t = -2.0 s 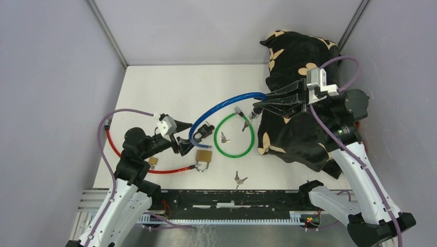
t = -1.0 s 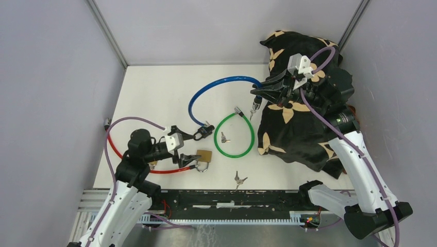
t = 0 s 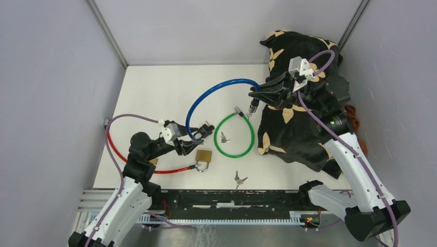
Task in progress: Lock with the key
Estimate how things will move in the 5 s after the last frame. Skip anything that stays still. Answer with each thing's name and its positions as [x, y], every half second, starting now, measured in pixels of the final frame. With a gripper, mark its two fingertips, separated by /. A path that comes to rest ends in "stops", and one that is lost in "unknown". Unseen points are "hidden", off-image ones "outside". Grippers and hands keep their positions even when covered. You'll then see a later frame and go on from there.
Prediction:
blue cable lock: [223, 111] [211, 108] [190, 102] [183, 102] [182, 103] [184, 102] [184, 101] [185, 99] [185, 95] [191, 89] [195, 86]
silver keys of the blue lock: [249, 116] [230, 131] [201, 138] [192, 136] [190, 140] [194, 137] [196, 135] [197, 134] [192, 133] [194, 127] [186, 130]
robot's left gripper: [199, 130]/[204, 139] [200, 116]/[201, 117] [189, 116]/[189, 117] [183, 114]/[184, 115] [182, 112]/[183, 114] [184, 113]/[184, 115] [185, 113]/[186, 114] [186, 111]/[187, 112] [189, 107]/[190, 108] [193, 101]/[194, 102] [196, 98]/[198, 100]
robot's right gripper: [251, 89]/[251, 88] [237, 108]/[237, 108] [209, 108]/[209, 108] [204, 106]/[204, 105] [204, 107]/[204, 107] [206, 105]/[206, 104] [205, 105]/[205, 105] [204, 104]/[205, 104] [199, 100]/[200, 100] [203, 93]/[203, 93] [201, 96]/[201, 96]

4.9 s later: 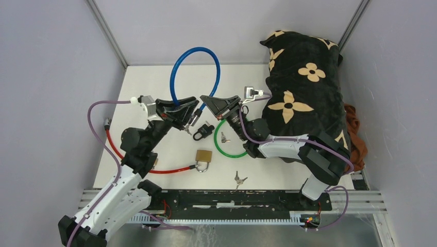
blue cable lock: [195, 86] [190, 84] [188, 84] [186, 84] [187, 84] [187, 83] [190, 79] [192, 80] [199, 94] [210, 105] [215, 111]
silver keys of the blue lock: [187, 130] [182, 134] [186, 134] hidden [187, 134] hidden [189, 139] hidden hidden hidden hidden
robot's left gripper: [196, 98]/[198, 100] [195, 99]/[203, 108] [200, 105]/[206, 113] [199, 106]/[204, 112] [200, 107]/[206, 115] [197, 105]/[205, 115] [202, 109]/[208, 119] [205, 114]/[207, 118] [200, 120]/[203, 126] [200, 128]/[202, 133] [201, 131]/[203, 137]
robot's right gripper: [202, 96]/[202, 95] [200, 97]/[200, 97] [197, 97]/[197, 97] [196, 98]/[196, 98] [196, 98]/[196, 98] [198, 95]/[198, 95] [202, 94]/[202, 93] [204, 97]/[204, 96] [212, 128]/[210, 118] [213, 134]/[214, 117] [205, 139]/[201, 124]

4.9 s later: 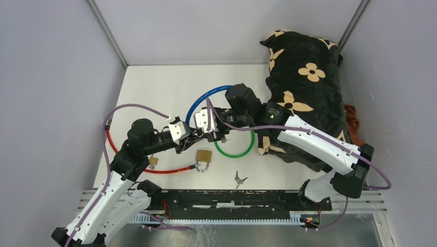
blue cable lock: [214, 111] [220, 113] [229, 117] [233, 119] [235, 120] [236, 121] [234, 121] [234, 121] [238, 121] [243, 121] [244, 122]
silver keys of the blue lock: hidden hidden [188, 137] [189, 137] [193, 139] [193, 140] [191, 140] [192, 141] [198, 142] [203, 143] [201, 139]
robot's left gripper: [201, 131]/[203, 137] [201, 131]/[203, 137] [202, 132]/[204, 139] [191, 123]/[199, 142] [193, 133]/[198, 147] [190, 134]/[193, 144] [190, 130]/[193, 141] [194, 134]/[195, 137] [199, 136]/[199, 136] [206, 141]/[206, 141] [207, 141]/[208, 144]
robot's right gripper: [202, 137]/[199, 121] [205, 130]/[204, 127] [206, 133]/[206, 130] [211, 131]/[211, 129] [215, 135]/[215, 133] [215, 137]/[215, 135] [214, 138]/[213, 135] [213, 138]/[213, 136] [216, 137]/[216, 134] [222, 136]/[222, 133] [224, 136]/[224, 134]

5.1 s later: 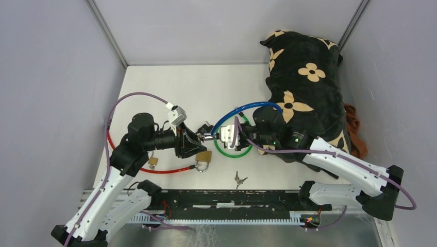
blue cable lock: [244, 122] [242, 124] [238, 125] [238, 126] [238, 126] [237, 125] [231, 119] [230, 119] [232, 114] [240, 114] [244, 118]
silver keys of the blue lock: [201, 138] [201, 143] [200, 146] [199, 147] [199, 148] [198, 145] [191, 139] [188, 138] [184, 131] [196, 121] [202, 125]
robot's left gripper: [204, 140]/[207, 148] [192, 135]/[198, 150] [200, 139]/[204, 151] [197, 137]/[202, 150] [199, 141]/[201, 148] [199, 144]/[199, 144] [190, 140]/[190, 140] [190, 137]/[190, 137] [192, 140]/[192, 141] [184, 131]/[188, 141] [195, 131]/[201, 137]
robot's right gripper: [222, 135]/[222, 133] [223, 139]/[223, 137] [221, 143]/[221, 141] [221, 144]/[221, 142] [220, 145]/[220, 143] [220, 146]/[219, 143] [211, 146]/[211, 144] [210, 145]/[210, 143] [209, 137]/[209, 135] [217, 126]/[218, 124] [224, 130]/[224, 128]

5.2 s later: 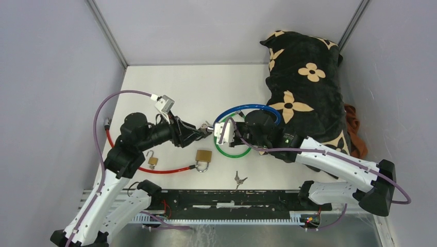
silver keys of the blue lock: [204, 127] [206, 127] [206, 127] [207, 127] [207, 127] [206, 127] [203, 131] [201, 135] [199, 136] stops
robot's left gripper: [196, 127]/[203, 132] [206, 128]/[209, 129] [201, 124]/[205, 124] [204, 126]/[205, 126] [204, 129]/[205, 129] [205, 128]/[205, 128] [203, 133]/[203, 133] [200, 135]/[200, 135] [191, 127]/[198, 140] [197, 132]/[199, 138] [199, 133]/[199, 137]
robot's right gripper: [226, 129]/[226, 127] [225, 128]/[225, 126] [224, 129]/[224, 126] [224, 129]/[224, 127] [225, 128]/[225, 126] [225, 127]/[225, 125] [221, 133]/[221, 131] [219, 134]/[219, 132] [219, 136]/[219, 134] stops

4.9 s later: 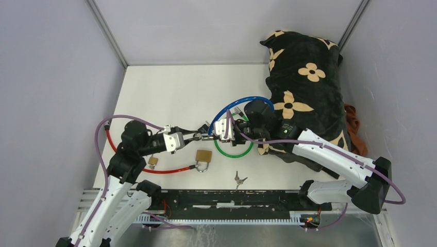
robot's left gripper: [198, 132]/[199, 136] [201, 137]/[201, 137] [199, 136]/[199, 136] [205, 139]/[205, 139] [210, 138]/[210, 138] [208, 137]/[210, 144] [211, 126]/[214, 140] [215, 135]/[215, 135] [215, 134]/[215, 134] [210, 132]/[213, 139] [196, 134]/[201, 149]

